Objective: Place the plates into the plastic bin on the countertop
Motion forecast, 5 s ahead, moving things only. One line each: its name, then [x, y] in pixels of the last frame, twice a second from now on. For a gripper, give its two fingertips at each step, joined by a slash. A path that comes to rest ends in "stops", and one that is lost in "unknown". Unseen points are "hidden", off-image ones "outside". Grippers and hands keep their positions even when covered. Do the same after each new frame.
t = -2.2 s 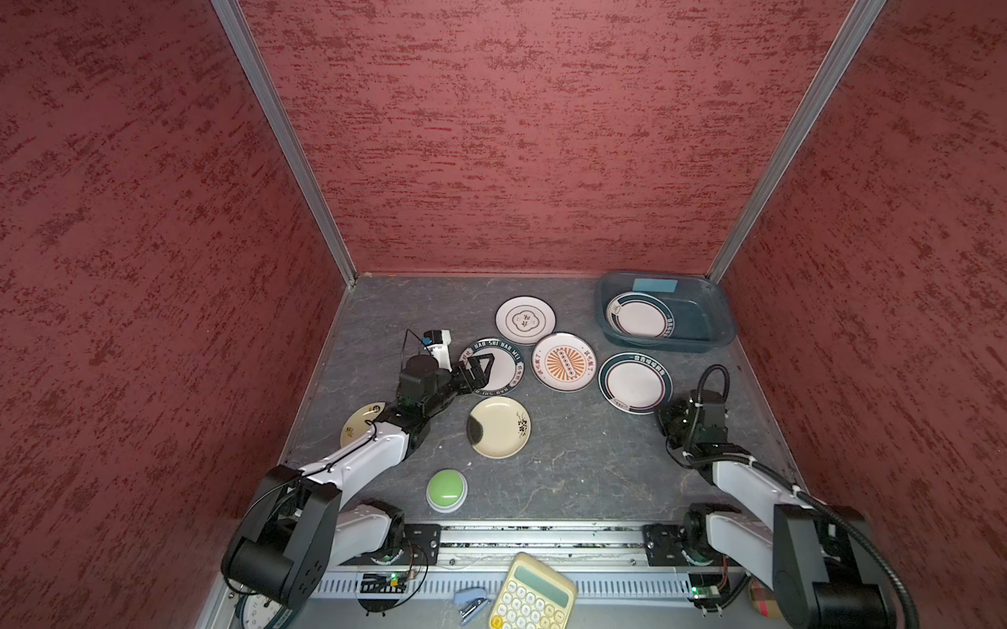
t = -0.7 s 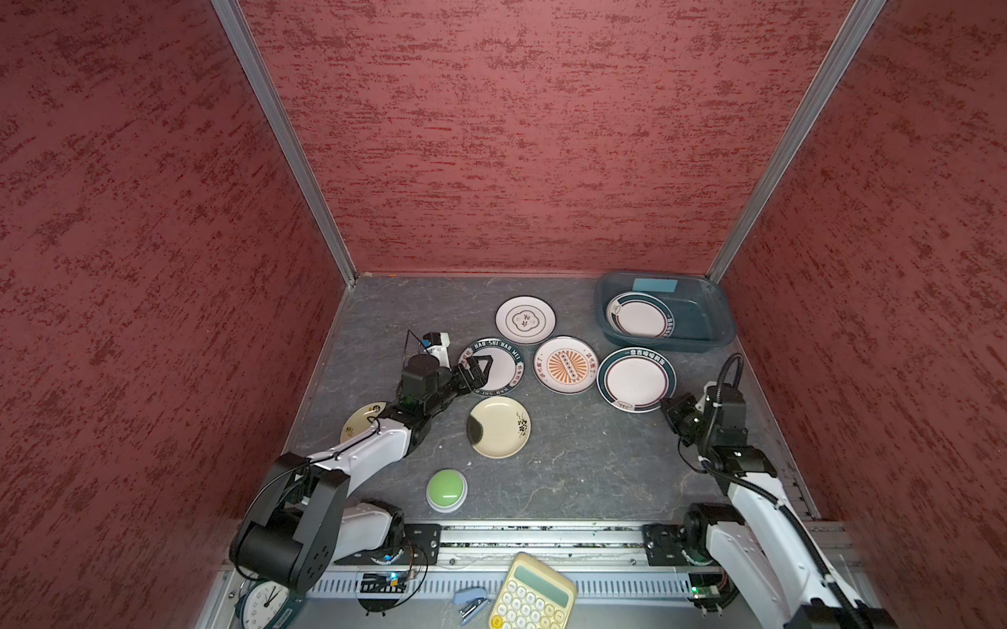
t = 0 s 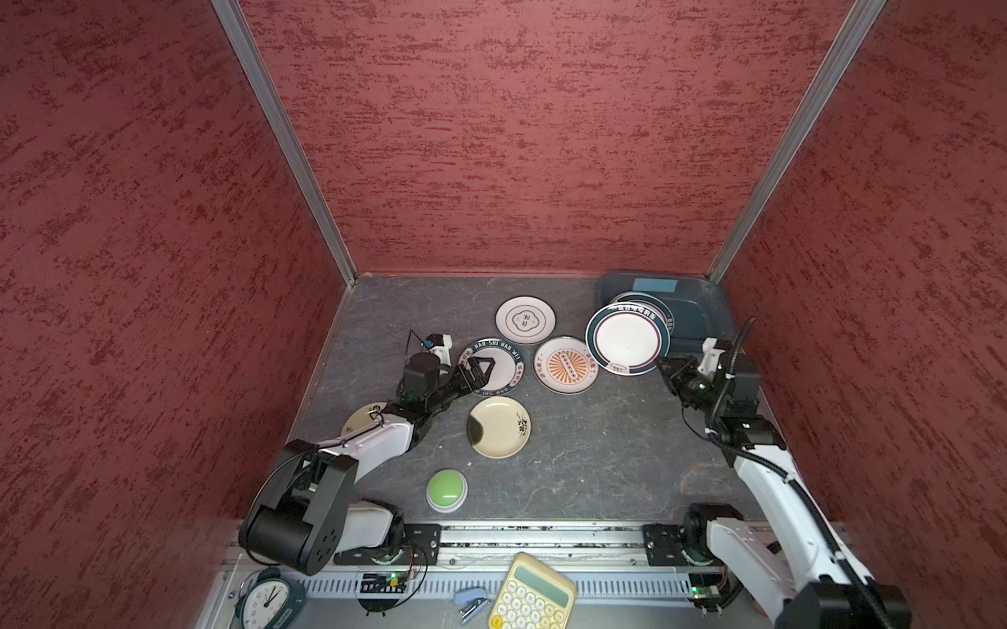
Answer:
white plate with green rim and red ring: [628, 338] [628, 322] [631, 308] [645, 303] [648, 308] [644, 308] stops
robot's left gripper: [469, 372]/[493, 361] [469, 364]/[493, 355] [469, 362]/[493, 354] [469, 357]/[492, 349] [469, 350]/[493, 341] [467, 352]/[492, 342] [464, 354]/[490, 343] [464, 352]/[490, 342] [458, 364]/[484, 350] [453, 377]/[477, 359] [455, 387]/[477, 366]
robot's right gripper: [655, 359]/[656, 360] [656, 335]/[657, 336] [658, 329]/[658, 330] [673, 320]/[673, 321] [672, 322]/[673, 322] [667, 317]/[668, 318] [659, 315]/[664, 321] [660, 311]/[666, 319] [672, 291]/[688, 311] [656, 327]/[668, 346] [642, 351]/[651, 368]

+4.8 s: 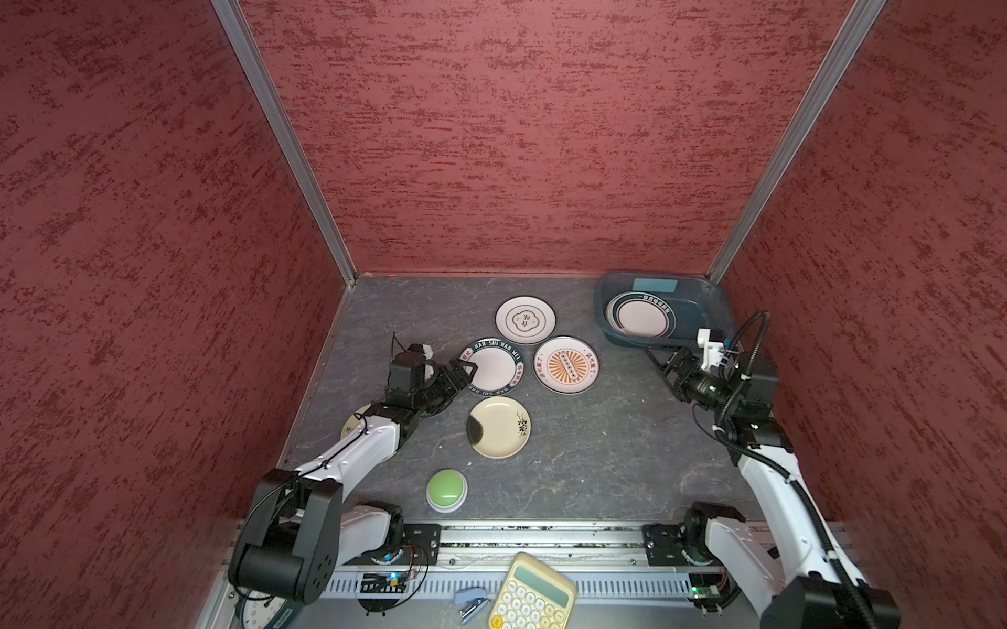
white plate with lettered green rim: [493, 366] [493, 366] [493, 366] [494, 365] [497, 363] [498, 362] [500, 362] [501, 362] [513, 358] [531, 351] [549, 344]
robot's left gripper: [453, 387]/[476, 367] [458, 389]/[479, 366] [465, 386]/[484, 363] [471, 383]/[488, 361] [475, 382]/[487, 365] [477, 377]/[485, 367] [479, 376]/[483, 370] [481, 376]/[482, 375] [478, 370]/[479, 368] [480, 352]/[481, 351] [519, 348]/[520, 348]
robot's right gripper: [644, 346]/[654, 364] [642, 355]/[648, 371] [643, 358]/[648, 373] [641, 360]/[646, 376] [641, 364]/[646, 380] [641, 365]/[646, 382] [641, 365]/[646, 382] [641, 365]/[646, 382] [639, 370]/[645, 387] [636, 377]/[641, 392] [631, 375]/[635, 386]

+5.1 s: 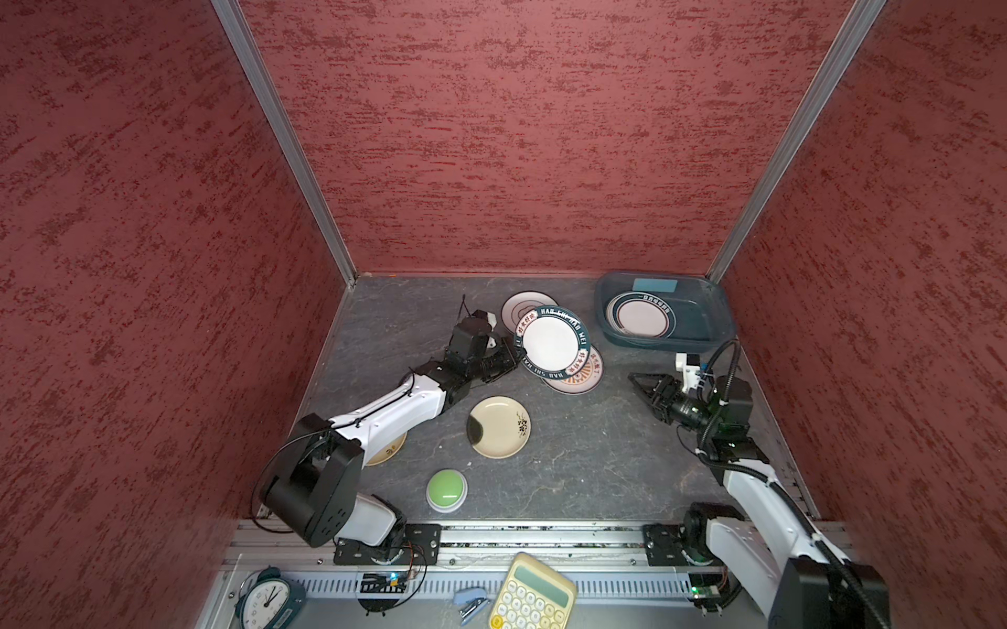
white plate with lettered green rim: [552, 343] [575, 353] [582, 357] [594, 351] [619, 319] [636, 313] stops
robot's left gripper: [524, 352]/[525, 351] [547, 362]/[549, 362] [555, 363]/[556, 363] [541, 366]/[568, 354] [516, 349]/[545, 343] [488, 353]/[522, 354] stops
robot's right gripper: [628, 375]/[632, 386] [620, 373]/[624, 382] [617, 370]/[617, 371] [624, 370]/[625, 370] [651, 330]/[651, 330] [664, 326]/[664, 327] [672, 320]/[673, 320] [665, 320]/[665, 320] [666, 322]/[666, 323] [667, 318]/[673, 326] [672, 304]/[682, 318]

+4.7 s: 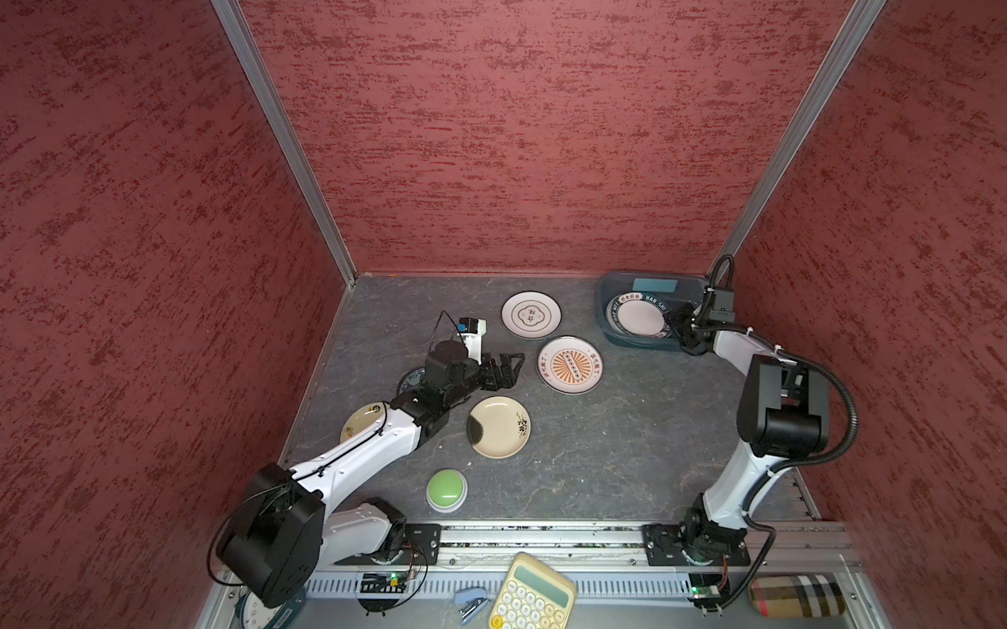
robot's left gripper: [492, 355]/[523, 357] [490, 358]/[522, 359] [495, 365]/[524, 361] [507, 367]/[533, 360] [521, 372]/[545, 361] [530, 377]/[546, 367] [541, 373]/[544, 371] [545, 371]/[545, 370] [547, 379]/[553, 375] [550, 378]/[558, 373] [557, 376]/[561, 373]
robot's right gripper: [666, 315]/[675, 327] [679, 294]/[691, 310] [665, 308]/[677, 326] [646, 354]/[657, 369] [642, 371]/[651, 385] [642, 373]/[651, 386] [641, 375]/[650, 390] stops

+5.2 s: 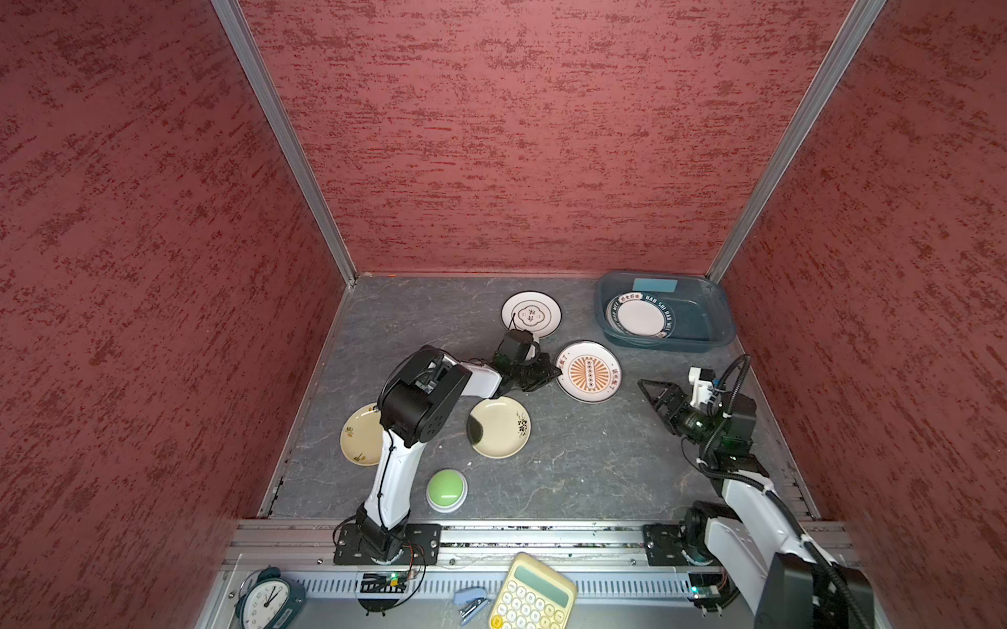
orange sunburst plate: [588, 371] [580, 365] [571, 360] [562, 354] [554, 363] [551, 368] [555, 372] [558, 366] [574, 351] [606, 335] [636, 313]
robot's left gripper: [560, 374]/[560, 373] [560, 375]/[561, 374] [556, 360]/[557, 359] [532, 358]/[533, 358] [523, 367]/[523, 367] [519, 372]/[520, 372] [515, 376]/[528, 366] [508, 372]/[529, 360] [499, 376]/[519, 364] [496, 372]/[515, 360] [495, 371]/[512, 358]
robot's right gripper: [639, 382]/[650, 399] [641, 380]/[655, 398] [641, 380]/[655, 399] [610, 372]/[623, 389] [583, 364]/[590, 372] [579, 369]/[582, 372] [581, 374]/[581, 374] [584, 370]/[584, 371] [599, 353]/[599, 353] [633, 341]/[633, 342] [663, 320]/[663, 321]

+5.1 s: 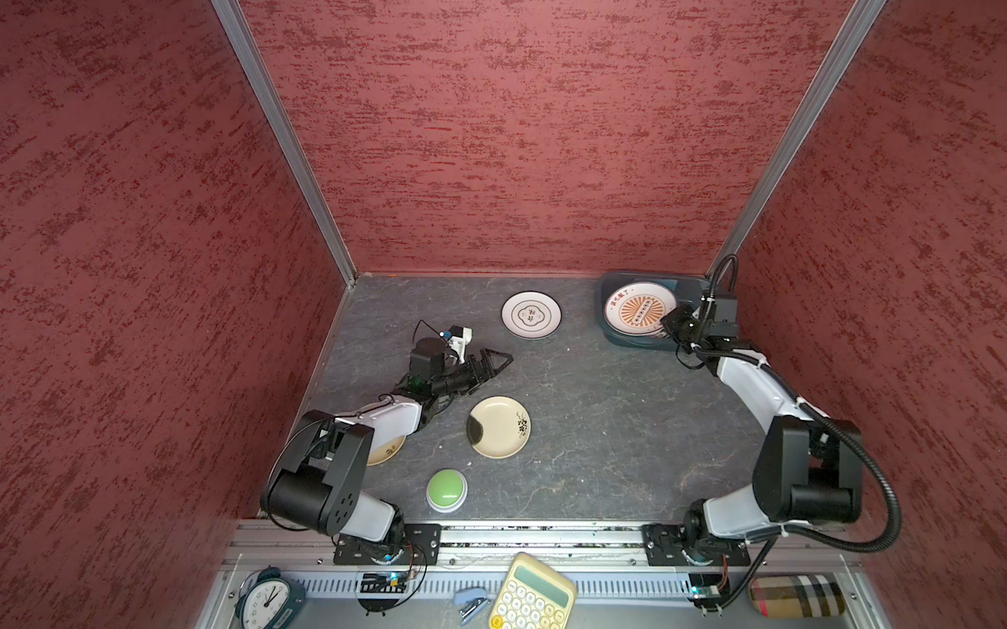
robot's left gripper: [495, 371]/[511, 358] [494, 371]/[508, 356] [494, 371]/[507, 355] [494, 371]/[507, 355] [495, 371]/[507, 355] [495, 370]/[507, 354] [494, 371]/[506, 354] [491, 373]/[506, 356] [497, 375]/[518, 357] [506, 359]/[527, 341] [506, 352]/[527, 333]
robot's right gripper: [667, 318]/[667, 319] [668, 317]/[668, 318] [667, 322]/[668, 323] [664, 316]/[669, 325] [663, 307]/[675, 330] [664, 294]/[683, 321] [664, 298]/[683, 325] [659, 300]/[674, 323] [648, 319]/[658, 337] [646, 334]/[657, 349] [646, 344]/[658, 358]

